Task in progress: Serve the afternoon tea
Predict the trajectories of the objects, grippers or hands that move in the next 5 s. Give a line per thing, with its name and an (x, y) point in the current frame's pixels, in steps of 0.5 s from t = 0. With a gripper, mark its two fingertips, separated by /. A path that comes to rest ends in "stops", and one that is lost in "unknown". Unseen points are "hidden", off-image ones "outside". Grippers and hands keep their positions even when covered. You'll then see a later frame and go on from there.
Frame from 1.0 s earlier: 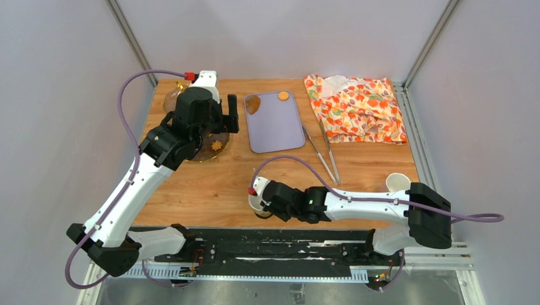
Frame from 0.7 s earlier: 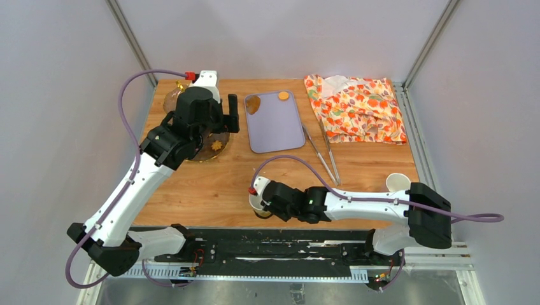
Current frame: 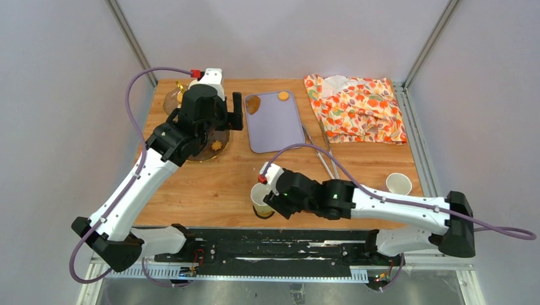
pink mug: (395, 187) (395, 187) hidden hidden hidden hidden (343, 166) (328, 178) (314, 191) stops
robot's left gripper: (212, 111)/(241, 113) (221, 111)/(248, 114) (223, 112)/(251, 114) (224, 112)/(251, 115) stops
robot's right gripper: (276, 205)/(285, 189) (347, 167)/(365, 167) (363, 190)/(378, 198) (374, 196)/(393, 209) (376, 198)/(389, 208) (383, 199)/(386, 201) (364, 182)/(367, 183) (331, 197)/(334, 196) (323, 207)/(325, 205) (320, 210)/(323, 208) (321, 212)/(324, 210)

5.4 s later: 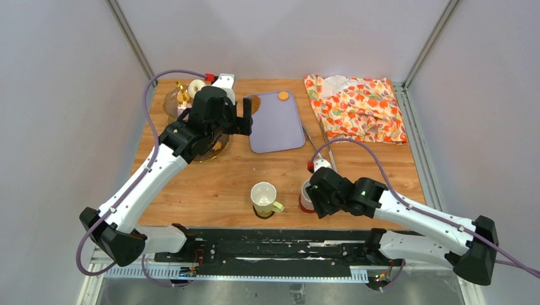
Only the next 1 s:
robot's left gripper: (224, 116)/(251, 120) (225, 117)/(252, 121) (216, 125)/(243, 128)
robot's right gripper: (316, 209)/(329, 202) (334, 151)/(357, 148) (375, 125)/(400, 133)

